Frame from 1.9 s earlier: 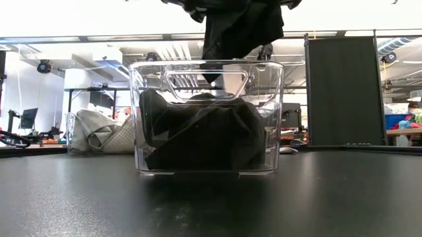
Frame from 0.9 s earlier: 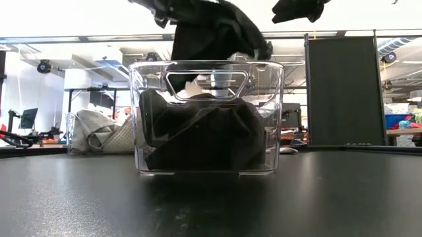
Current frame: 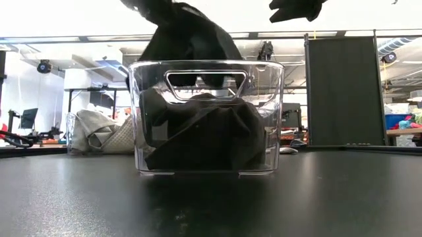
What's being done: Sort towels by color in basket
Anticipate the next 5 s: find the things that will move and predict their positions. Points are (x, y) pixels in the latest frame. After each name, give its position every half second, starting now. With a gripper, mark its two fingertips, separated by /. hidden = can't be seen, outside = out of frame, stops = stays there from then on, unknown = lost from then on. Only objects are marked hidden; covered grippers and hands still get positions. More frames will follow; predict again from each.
black towel: (186, 54) (195, 76) (202, 90) (198, 102) (199, 108) (200, 107) (200, 107) (200, 107) (200, 107) (201, 106) (205, 104)
left gripper: (179, 24)/(177, 26) (191, 57)/(188, 58) (194, 77)/(190, 78) (185, 98)/(180, 98) (195, 112)/(187, 112) (210, 88)/(203, 87) (179, 71)/(173, 71) (157, 88)/(147, 88) (152, 96)/(141, 98) (149, 100)/(144, 102) (168, 83)/(164, 85)
right gripper: (269, 7)/(270, 20) (270, 20)/(270, 29) (263, 29)/(264, 33) (256, 43)/(258, 47) (255, 46)/(257, 49) stops

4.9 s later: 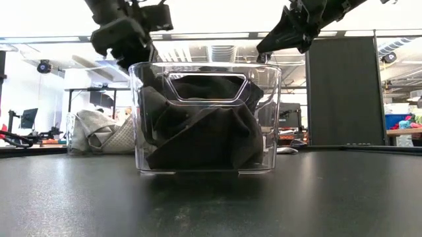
black towel: (203, 104) (212, 105) (212, 109) (208, 115) (206, 120) (205, 122) (205, 122) (206, 119) stops
left gripper: (160, 86)/(156, 88) (198, 73)/(195, 76) (212, 84)/(209, 86) (210, 109)/(206, 111) (205, 123)/(201, 124) (202, 130)/(198, 131) (199, 126)/(195, 128) (201, 104)/(198, 105) (208, 74)/(205, 77) (182, 45)/(180, 48) (166, 29)/(165, 33)
right gripper: (256, 48)/(258, 52) (255, 47)/(257, 51) (255, 48)/(257, 52) (256, 50)/(258, 54) (256, 50)/(258, 54) (256, 50)/(258, 54) (256, 50)/(258, 55) (256, 50)/(258, 55) (255, 52)/(257, 56) (251, 61)/(254, 65) (247, 74)/(253, 79)

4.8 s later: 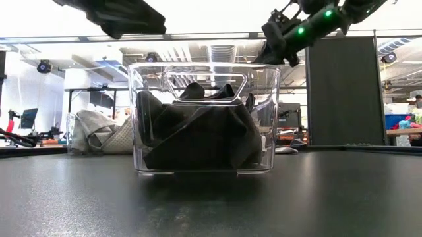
grey towel: (258, 147) (258, 147) (258, 147) (258, 147) (259, 147) (260, 146) (261, 141) (263, 130) (248, 93) (244, 65) (241, 45)
left gripper: (166, 28)/(165, 32) (166, 31)/(164, 36) (166, 32)/(163, 38) (164, 28)/(162, 32) (161, 24)/(159, 28) (157, 24)/(155, 27) (157, 24)/(155, 27) (164, 25)/(163, 29) (171, 5)/(168, 6) (181, 0)/(179, 1) (191, 0)/(193, 3)
right gripper: (248, 66)/(252, 70) (245, 87)/(255, 92) (243, 107)/(258, 113) (246, 122)/(263, 126) (249, 134)/(266, 136) (255, 132)/(263, 133) (257, 120)/(261, 122) (255, 96)/(258, 98) (248, 45)/(250, 48) (242, 16)/(244, 18) (235, 0)/(236, 0)

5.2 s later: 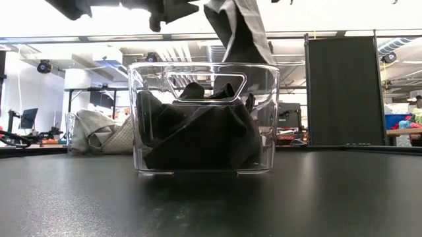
grey towel: (241, 42) (242, 42) (242, 43) (238, 37) (212, 39) (186, 49) (173, 55) (161, 62) (154, 67) (154, 67) (144, 76)
left gripper: (198, 0)/(199, 9) (227, 0)/(232, 5) (244, 1)/(248, 5) (242, 1)/(244, 3) (214, 0)/(215, 0) (189, 2)/(190, 3) (177, 8)/(178, 10) (164, 14)/(165, 16) (158, 22)/(158, 26) (158, 23)/(158, 26) (142, 36)/(141, 40)
right gripper: (233, 0)/(235, 0) (232, 0)/(234, 0) (233, 0)/(234, 0) (237, 0)/(239, 6) (243, 11)/(246, 24) (245, 23)/(248, 36) (243, 26)/(246, 39) (242, 30)/(245, 41) stops

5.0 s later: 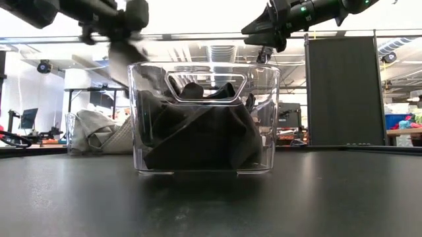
grey towel: (144, 76) (103, 71) (115, 82) (127, 94) (125, 98) (120, 101) (122, 110) (123, 113) (122, 115) (121, 117) (121, 120)
left gripper: (142, 36)/(141, 40) (123, 33)/(121, 36) (129, 47)/(127, 49) (136, 60)/(133, 62) (133, 69)/(130, 71) (130, 79)/(127, 80) (134, 101)/(130, 102) (138, 118)/(134, 119) (137, 126)/(133, 128) (137, 129)/(133, 130) (139, 135)/(135, 136)

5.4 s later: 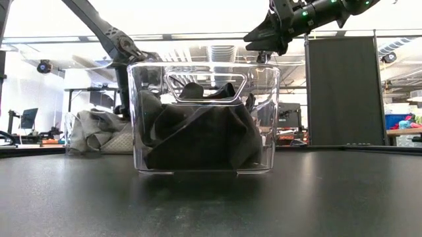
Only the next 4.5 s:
left gripper: (140, 140)/(136, 140) (141, 126)/(137, 127) (142, 113)/(138, 114) (135, 107)/(131, 107) (118, 118)/(115, 118) (117, 131)/(113, 131) (119, 133)/(116, 133) (128, 119)/(124, 119) (146, 90)/(142, 90) (172, 51)/(169, 53)
right gripper: (243, 39)/(246, 48) (243, 39)/(246, 48) (243, 39)/(246, 49) (244, 41)/(246, 50) (245, 43)/(247, 52) (245, 44)/(247, 53) (245, 44)/(247, 53) (245, 44)/(247, 53) (247, 41)/(247, 50) (251, 33)/(248, 42)

